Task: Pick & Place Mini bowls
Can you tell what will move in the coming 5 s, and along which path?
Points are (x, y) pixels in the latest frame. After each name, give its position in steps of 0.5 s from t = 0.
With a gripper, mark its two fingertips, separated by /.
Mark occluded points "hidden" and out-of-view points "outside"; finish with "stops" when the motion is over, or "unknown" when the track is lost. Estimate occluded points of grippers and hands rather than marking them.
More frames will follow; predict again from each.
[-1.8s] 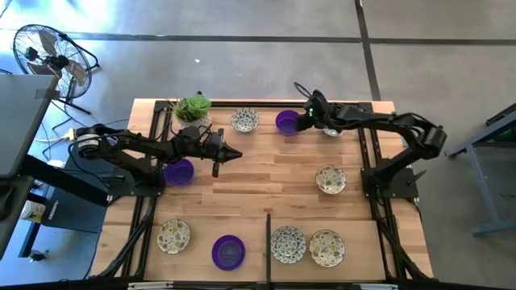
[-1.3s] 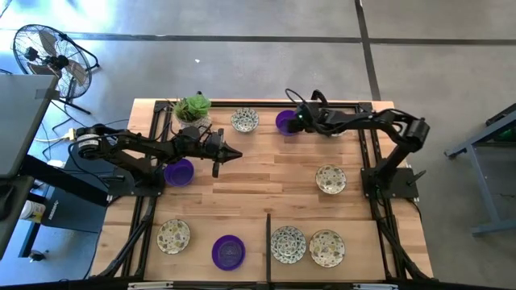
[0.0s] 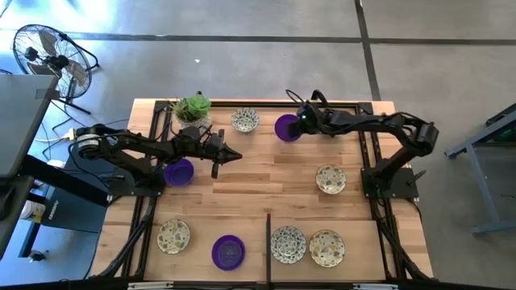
purple mini bowl: (288, 128) (307, 154) (334, 193) (349, 218) (360, 238) (361, 240) (362, 242) stops
robot's right gripper: (300, 125)/(300, 125) (316, 146)/(317, 145) (337, 184)/(337, 184) (350, 204)/(350, 203) (362, 223)/(362, 222) (362, 223)/(362, 223) (360, 224)/(360, 224) (360, 226)/(360, 226) (362, 227)/(362, 223) (357, 223)/(357, 222) (362, 220)/(362, 220)

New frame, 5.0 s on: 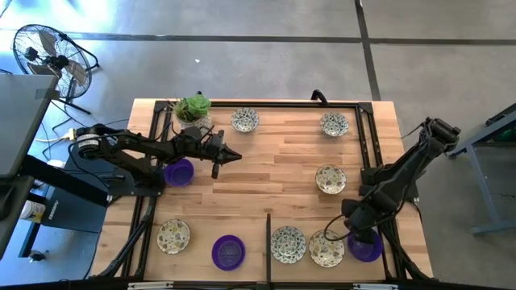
purple mini bowl: (179, 172) (179, 172) (179, 172) (179, 172) (179, 172) (179, 172) (179, 172) hidden (179, 171) (183, 172) (202, 170)
robot's left gripper: (242, 157)/(242, 157) (242, 157)/(242, 157) (241, 160)/(241, 160) (241, 159)/(241, 160) (246, 161)/(246, 162) (246, 172)/(246, 173) (213, 181)/(213, 182) (191, 184)/(192, 187) (185, 179)/(190, 186) (188, 181)/(190, 183) (211, 179)/(211, 179)
robot's right gripper: (362, 220)/(362, 220) (357, 225)/(357, 225) (317, 198)/(317, 198) (287, 169)/(287, 169) (290, 156)/(290, 156) stops

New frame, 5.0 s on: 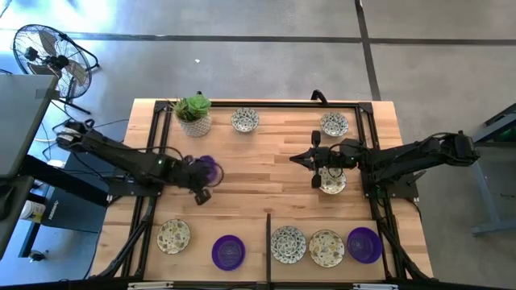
purple mini bowl: (202, 170) (233, 167) (258, 167) (271, 176) (267, 180) (271, 183) (271, 180) (271, 179) (271, 180) (273, 178) (276, 176)
robot's left gripper: (211, 179)/(211, 179) (241, 170)/(241, 170) (263, 179)/(263, 179) (271, 183)/(271, 186) (271, 176)/(271, 181) (261, 170)/(261, 170) (249, 163)/(249, 163) (243, 163)/(243, 163) stops
robot's right gripper: (290, 159)/(290, 159) (290, 158)/(290, 158) (290, 159)/(290, 159) (290, 159)/(290, 159) (290, 160)/(290, 160) (288, 162)/(288, 162) (286, 164)/(287, 162) (283, 183)/(283, 175) (285, 197)/(281, 188) (282, 193)/(280, 188) (281, 190)/(281, 190)

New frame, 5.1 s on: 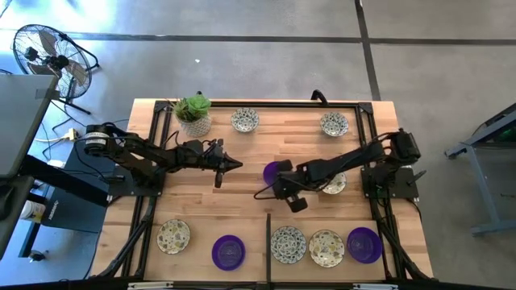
purple mini bowl: (277, 176) (302, 190) (327, 207) (353, 231) (364, 241) stops
robot's right gripper: (281, 190)/(281, 189) (297, 193)/(297, 193) (325, 218)/(325, 218) (347, 244)/(347, 243) (361, 250)/(361, 249) (358, 249)/(360, 247) (353, 248)/(356, 245) (353, 249)/(357, 245) (348, 242)/(348, 242) (320, 210)/(320, 210) (288, 182)/(288, 182)

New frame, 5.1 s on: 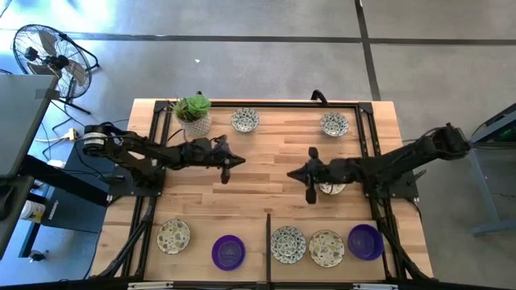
blue-and-white patterned mini bowl: (334, 124) (334, 124) (334, 124) (334, 124) (334, 124) (334, 124) (332, 124) (326, 127) (309, 142) (292, 157) (281, 166)
robot's left gripper: (246, 160)/(246, 160) (248, 133)/(249, 136) (250, 126)/(253, 137) (251, 125)/(253, 130) (257, 127)/(257, 127) (247, 131)/(248, 132) (250, 131)/(250, 132) (243, 127)/(244, 127) (239, 125)/(239, 125) (243, 130)/(243, 131) (243, 132)/(243, 132)
robot's right gripper: (287, 175)/(287, 175) (287, 171)/(287, 171) (288, 176)/(288, 176) (296, 150)/(296, 150) (328, 131)/(335, 130) (346, 128)/(352, 129) (342, 128)/(348, 129) (338, 127)/(340, 128) (321, 122)/(322, 122) (294, 146)/(294, 146) (287, 156)/(288, 155)

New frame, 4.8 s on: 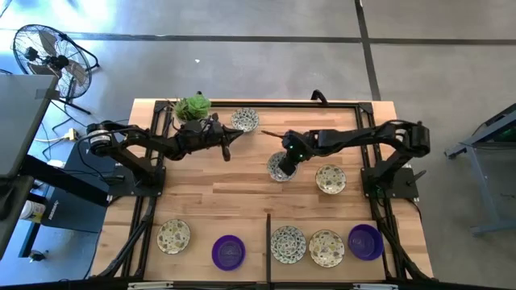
blue-and-white patterned mini bowl: (281, 166) (281, 165) (281, 164) (282, 164) (282, 164) (282, 164) (284, 163) (287, 163) (290, 166) (291, 187) (292, 213)
robot's left gripper: (243, 131)/(243, 131) (243, 132)/(243, 132) (243, 133)/(244, 134) (245, 138)/(245, 139) (245, 141)/(245, 142) stops
robot's right gripper: (287, 157)/(287, 157) (287, 155)/(287, 154) (287, 156)/(288, 155) (286, 148)/(290, 143) (289, 170)/(293, 161) (289, 183)/(289, 172) (290, 178)/(290, 174) (288, 176)/(288, 175) (290, 177)/(290, 176) (297, 203)/(297, 202) (298, 241)/(298, 240)

